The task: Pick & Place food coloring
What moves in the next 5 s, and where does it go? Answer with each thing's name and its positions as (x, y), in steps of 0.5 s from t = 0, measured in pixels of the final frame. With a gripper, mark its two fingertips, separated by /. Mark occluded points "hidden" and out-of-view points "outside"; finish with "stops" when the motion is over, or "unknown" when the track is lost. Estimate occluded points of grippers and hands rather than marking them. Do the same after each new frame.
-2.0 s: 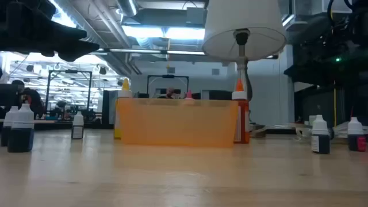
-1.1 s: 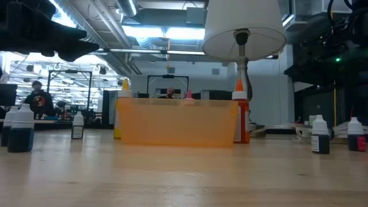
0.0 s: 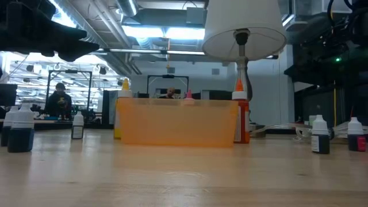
robot's left gripper: (100, 48)/(87, 37) (100, 48)/(87, 36) (100, 48)/(87, 37) (100, 48)/(87, 36) (100, 46)/(88, 34) (100, 46)/(88, 33) (100, 48)/(88, 31) (100, 47)/(87, 33) (100, 40)/(91, 22) (99, 9)/outside (120, 27)/(137, 13)

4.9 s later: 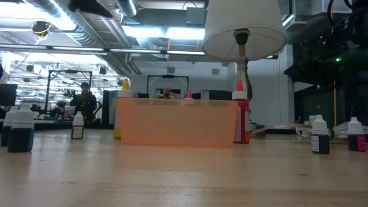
dark food coloring bottle: hidden hidden hidden hidden hidden hidden hidden hidden hidden (162, 72) (162, 51)
robot's left gripper: (115, 19)/(129, 4) (137, 55)/(157, 44) (134, 77)/(155, 74) (130, 108)/(154, 109) (120, 119)/(145, 121) (120, 124)/(142, 126) (125, 125)/(138, 125) (131, 125)/(137, 125) (144, 114)/(149, 114) (161, 73)/(164, 72) (161, 47)/(162, 45)

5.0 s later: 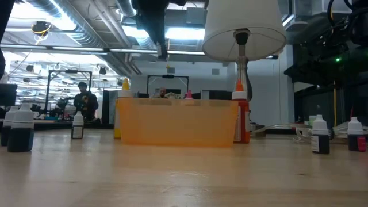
dark food coloring bottle: (162, 51) (179, 73) (197, 95) (215, 117) (217, 128) (217, 133) stops
robot's left gripper: (161, 47)/(162, 45) (183, 63)/(184, 61) (211, 90)/(213, 89) (211, 111)/(213, 111) (213, 123)/(215, 122) (213, 123)/(217, 122) (213, 117)/(217, 117) (199, 79)/(207, 76) (145, 37)/(157, 35) (99, 41)/(115, 41) (48, 61)/(67, 65)

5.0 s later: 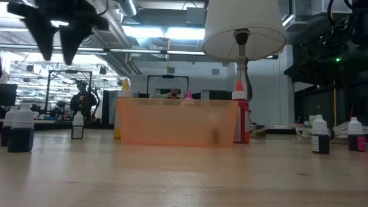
pink-label food coloring bottle: hidden hidden hidden (3, 127) (32, 103) (81, 52) (116, 18) (147, 24) (149, 58) (144, 91) (141, 111)
robot's left gripper: (48, 61)/(67, 65) (12, 92)/(33, 98) outside/(18, 127) (4, 124)/(12, 126) (27, 107)/(33, 107) (85, 51)/(89, 48) (116, 20)/(119, 15) (147, 26)/(149, 22) (150, 59)/(150, 56) (146, 87)/(145, 86) (143, 113)/(142, 114)

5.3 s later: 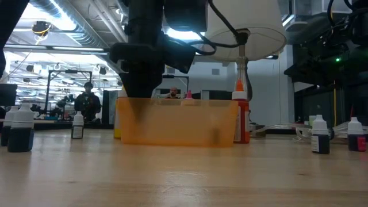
pink-label food coloring bottle: (140, 124) (138, 126) (135, 128) stops
robot's left gripper: (141, 121)/(140, 121) (142, 121)/(141, 121) (138, 128)/(137, 129) (139, 128)/(136, 129) (145, 115)/(141, 116) (147, 80)/(149, 77) (114, 47)/(125, 44) (64, 36)/(80, 36) outside outside outside

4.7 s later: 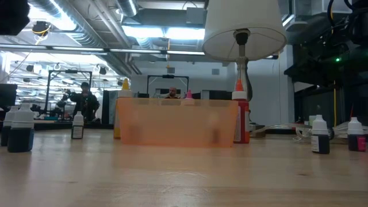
dark food coloring bottle: hidden hidden hidden hidden hidden (30, 55) (90, 48) (139, 51) (154, 90) (152, 116) (145, 130)
robot's left gripper: outside outside outside outside outside (30, 55)/(30, 54) (91, 48)/(91, 46) (137, 51)/(138, 48) (154, 86)/(155, 85) (159, 115)/(160, 116) (148, 128)/(148, 130)

